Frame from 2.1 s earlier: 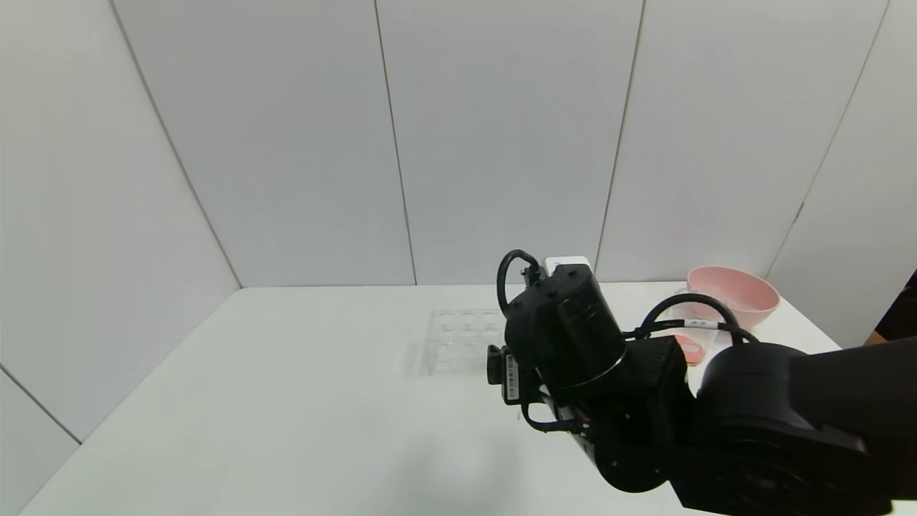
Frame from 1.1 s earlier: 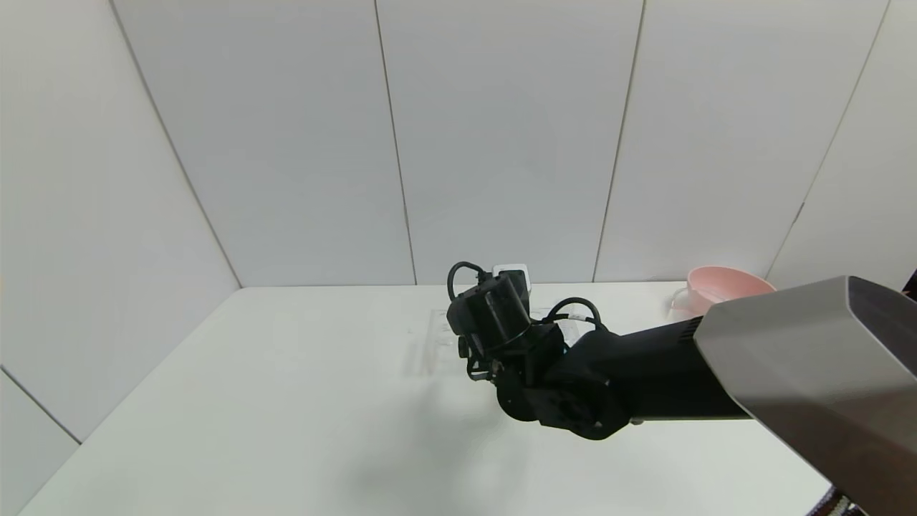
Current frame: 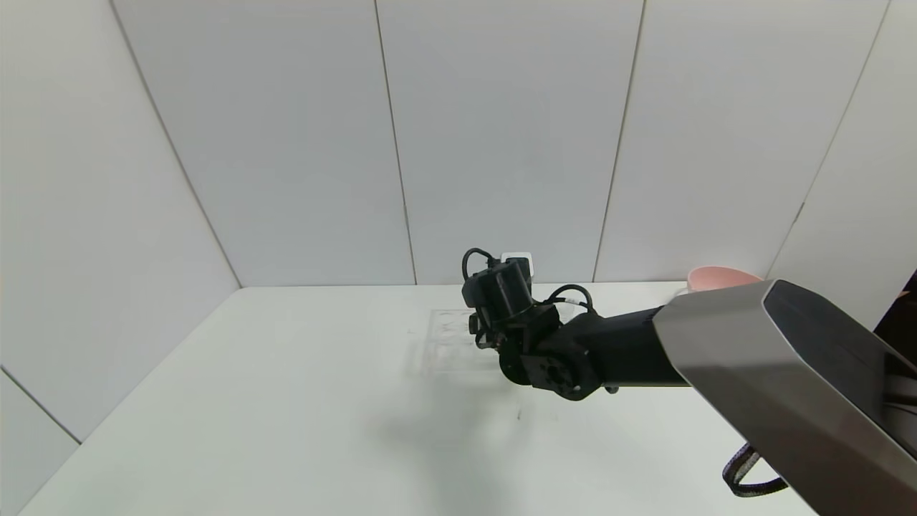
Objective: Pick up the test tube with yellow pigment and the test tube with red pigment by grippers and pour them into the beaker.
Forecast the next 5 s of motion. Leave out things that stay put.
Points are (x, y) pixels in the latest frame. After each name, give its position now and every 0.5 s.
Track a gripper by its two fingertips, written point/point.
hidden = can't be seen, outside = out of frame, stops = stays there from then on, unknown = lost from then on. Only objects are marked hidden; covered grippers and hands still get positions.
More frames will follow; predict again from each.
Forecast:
test tube with yellow pigment: hidden hidden hidden hidden hidden hidden hidden hidden (640, 298) (694, 295) (762, 294)
robot's right gripper: (485, 313)/(542, 312) (487, 314)/(544, 311) (506, 315)/(533, 314) (516, 313)/(533, 312) (516, 311)/(534, 310) (516, 290)/(534, 290) (518, 270)/(538, 270) (533, 287)/(554, 284) (600, 287)/(620, 283) (676, 277)/(694, 271) (742, 281)/(755, 274)

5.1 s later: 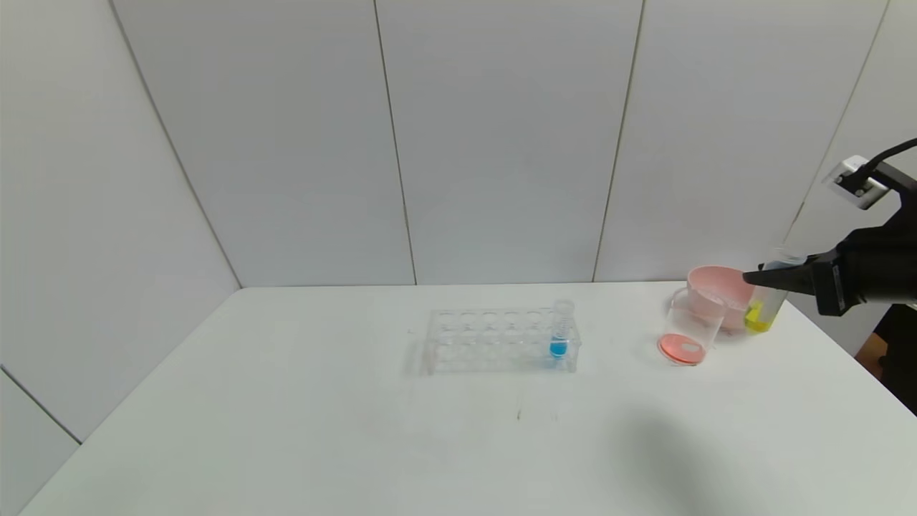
test tube with yellow pigment: (771, 294) (807, 282) (787, 275) (772, 276) (761, 281) (762, 285) (768, 286) (768, 283) stops
robot's right gripper: (750, 279)/(763, 272) (789, 272)/(799, 262) (771, 266)/(778, 254) (747, 273)/(753, 261) (740, 279)/(745, 267) (743, 286)/(748, 273) (750, 291)/(753, 277) (747, 292)/(747, 276) (744, 291)/(742, 275) (742, 290)/(739, 273) (752, 285)/(747, 268)

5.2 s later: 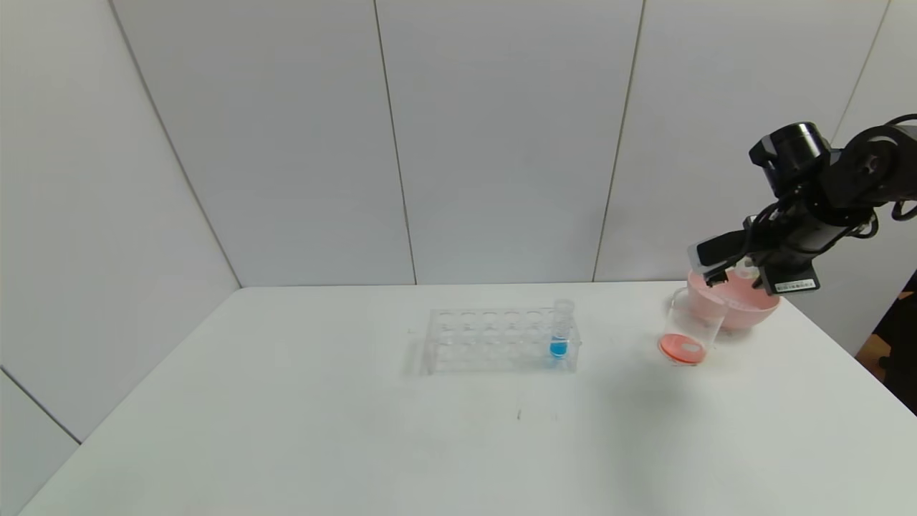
test tube with yellow pigment: (764, 277) (764, 274) (766, 278) (767, 276) (768, 273) (767, 271) (768, 269) (771, 267) (774, 271) (790, 280) (809, 265)
robot's right gripper: (757, 285)/(751, 267) (759, 287)/(752, 270) (751, 289)/(744, 272) (747, 292)/(739, 276) (751, 286)/(742, 270) (751, 282)/(742, 266) (752, 281)/(742, 265) (751, 279)/(741, 262) (755, 277)/(745, 260) (769, 295)/(764, 276) (797, 281)/(799, 265)

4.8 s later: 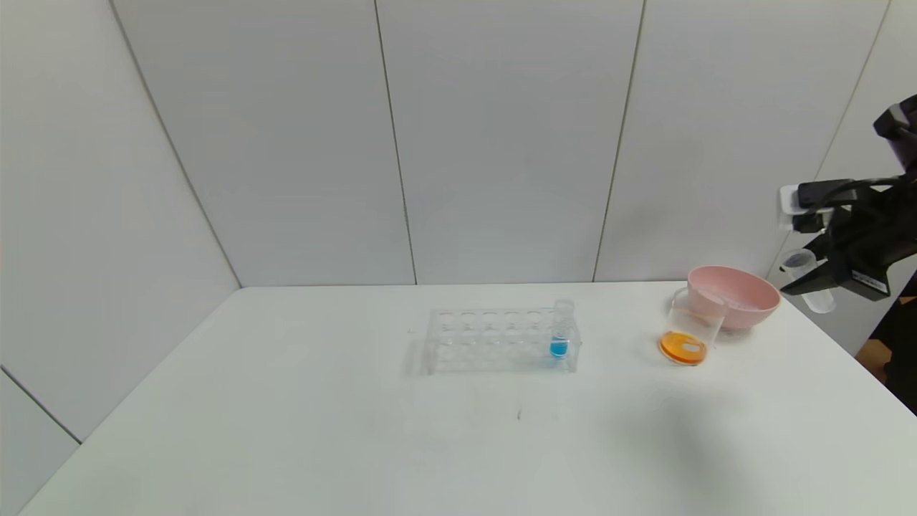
test tube with yellow pigment: (808, 281) (811, 240) (813, 199) (789, 205) (767, 226) (748, 251) (739, 262) (739, 264) (732, 288) (742, 301) (742, 301)
robot's right gripper: (791, 292)/(789, 274) (801, 254)/(809, 244) (794, 185)/(811, 183) (784, 177)/(805, 177) (752, 218)/(771, 219) (737, 248)/(755, 249) (736, 250)/(753, 252) (735, 250)/(753, 251) (727, 248)/(762, 250) (721, 244)/(771, 247) (705, 233)/(760, 235)

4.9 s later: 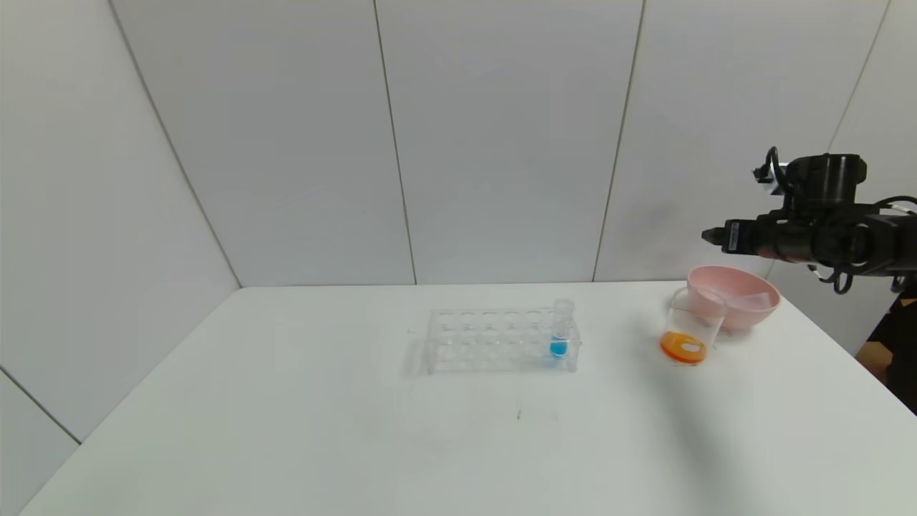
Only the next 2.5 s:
robot's right gripper: (709, 237)/(763, 240) (709, 217)/(770, 219) (811, 178)/(891, 182) outside stops

